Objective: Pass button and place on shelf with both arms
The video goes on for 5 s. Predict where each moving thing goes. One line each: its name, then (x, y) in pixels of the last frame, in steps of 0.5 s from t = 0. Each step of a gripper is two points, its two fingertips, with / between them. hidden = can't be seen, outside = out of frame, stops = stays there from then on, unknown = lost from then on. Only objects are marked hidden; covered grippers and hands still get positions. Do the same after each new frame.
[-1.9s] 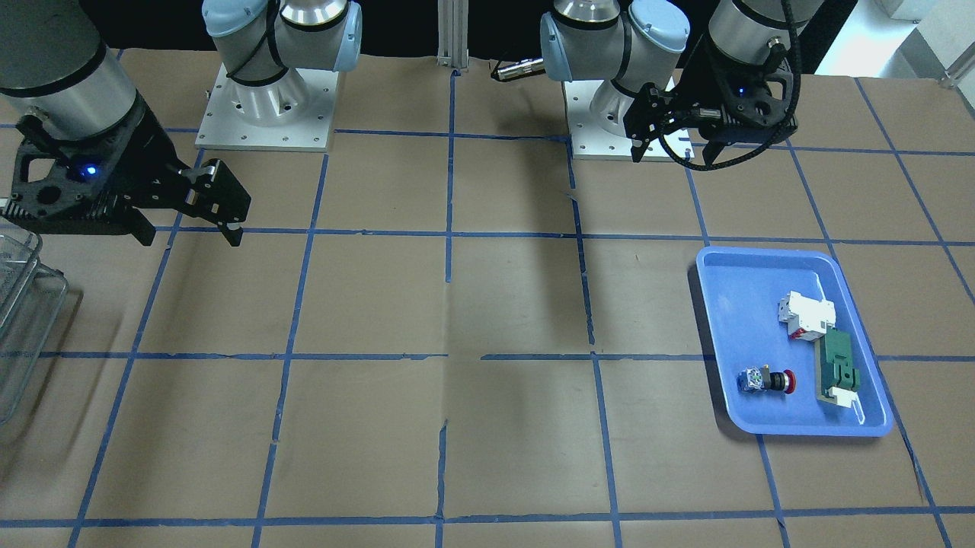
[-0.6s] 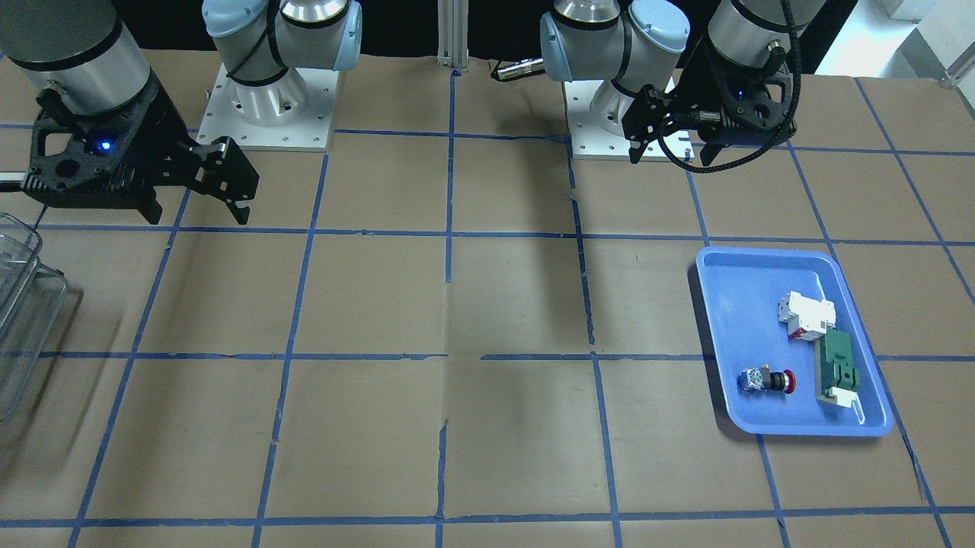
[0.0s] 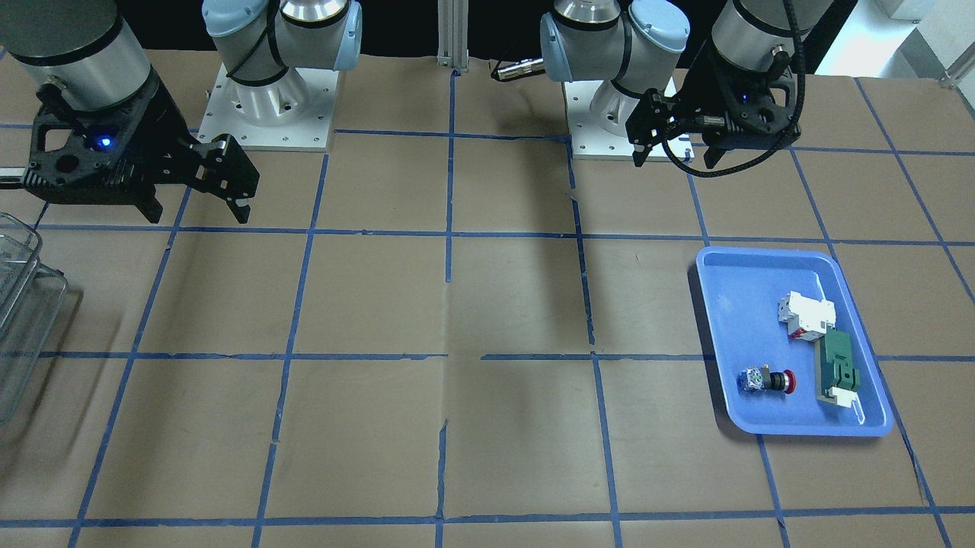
robot's left gripper: (702, 165)/(637, 163) (715, 171)/(651, 172) (783, 195)/(737, 220) (818, 223)/(817, 270) (821, 279)/(840, 330) (814, 321)/(833, 373) (798, 341)/(816, 392) (784, 346)/(800, 396) (774, 348)/(790, 398) (769, 352)/(782, 397) (768, 364)/(775, 385)
robot's right gripper: (241, 215)/(162, 215) (242, 216)/(162, 216) (242, 213)/(162, 213) (235, 200)/(154, 199) (227, 193)/(145, 190) (228, 194)/(146, 191) (228, 194)/(146, 191) (231, 195)/(149, 192) stops

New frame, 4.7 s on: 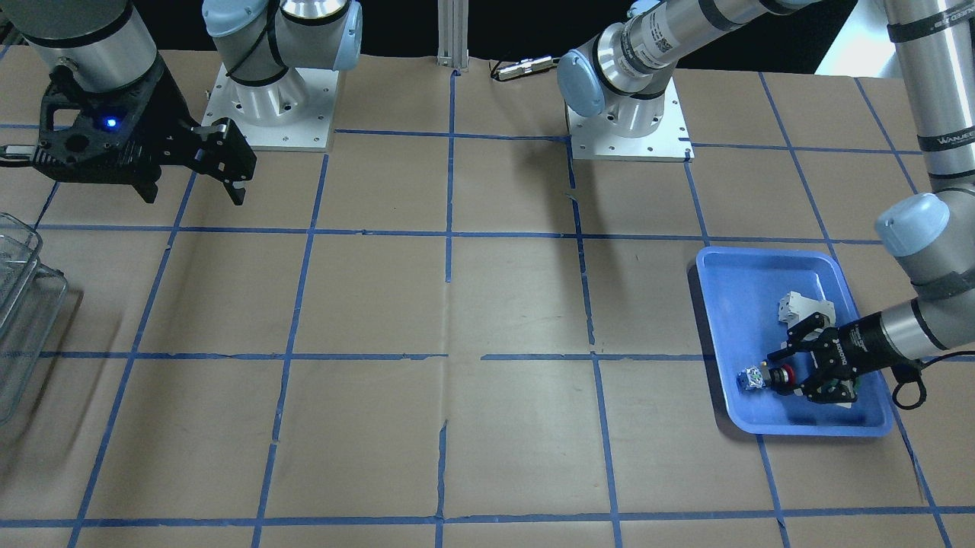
red push button: (766, 378) (757, 371) (747, 365) (717, 354) (623, 328) (529, 301) (476, 290) (446, 284) (433, 278) (420, 273) (413, 265)
robot's left gripper: (768, 356)/(779, 394) (768, 363)/(775, 385) (773, 358)/(779, 380) (725, 347)/(727, 370) (635, 320)/(632, 343) (546, 293)/(540, 318) (490, 282)/(485, 308) (460, 278)/(455, 304) (447, 272)/(442, 298) (440, 266)/(435, 292) (431, 257)/(425, 283)
robot's right gripper: (237, 197)/(157, 195) (233, 199)/(151, 200) (232, 200)/(150, 201) (232, 199)/(150, 201) (232, 193)/(148, 203) (232, 177)/(148, 203) (233, 162)/(162, 205) (244, 159)/(204, 216) (285, 167)/(265, 226) (334, 197)/(324, 257) (366, 208)/(362, 269)

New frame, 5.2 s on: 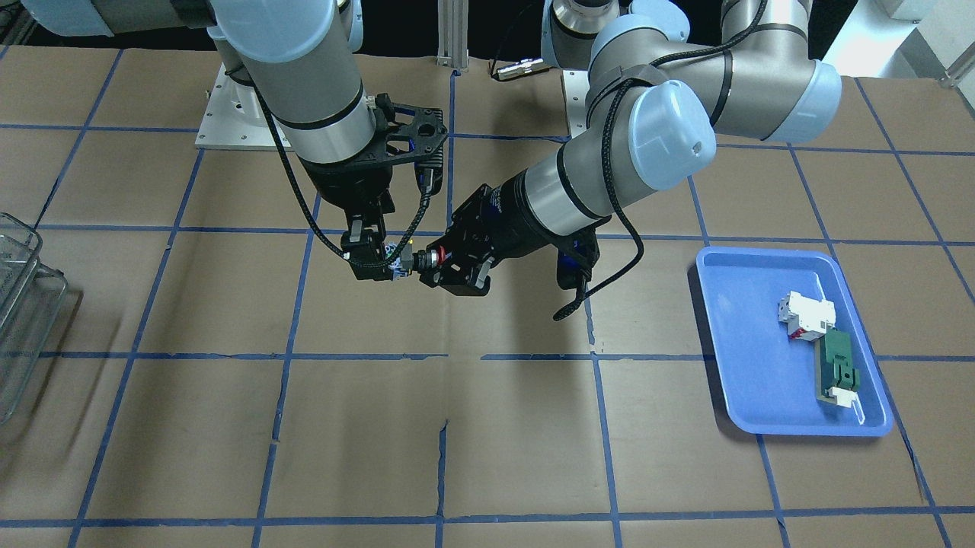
red push button: (410, 262) (410, 260) (410, 259) (410, 257) (413, 256) (415, 255) (415, 255) (385, 264) (198, 296) hidden hidden
robot's left gripper: (429, 255)/(424, 281) (430, 255)/(424, 281) (430, 253)/(424, 278) (430, 252)/(425, 278) (431, 252)/(425, 278) (431, 249)/(425, 275) (439, 231)/(429, 280) (505, 250)/(491, 303) (656, 266)/(613, 302) (702, 221)/(636, 236) (730, 199)/(664, 213)
robot's right gripper: (385, 211)/(382, 272) (395, 226)/(390, 286) (392, 224)/(388, 284) (394, 221)/(390, 279) (394, 239)/(393, 270) (394, 241)/(393, 268) (395, 241)/(394, 268) (373, 247)/(370, 275) (207, 280)/(190, 309) (8, 265)/outside outside

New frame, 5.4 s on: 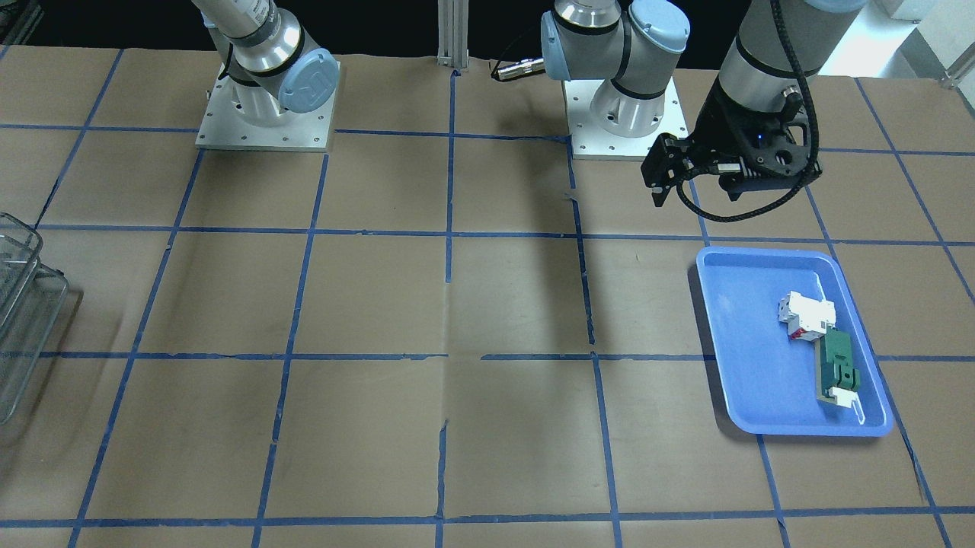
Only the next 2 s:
robot's left gripper: (726, 197)/(658, 203) (724, 184)/(655, 184) stops
robot's right gripper: outside outside (1, 201)/outside (217, 205)/(146, 249) (261, 209)/(177, 219)

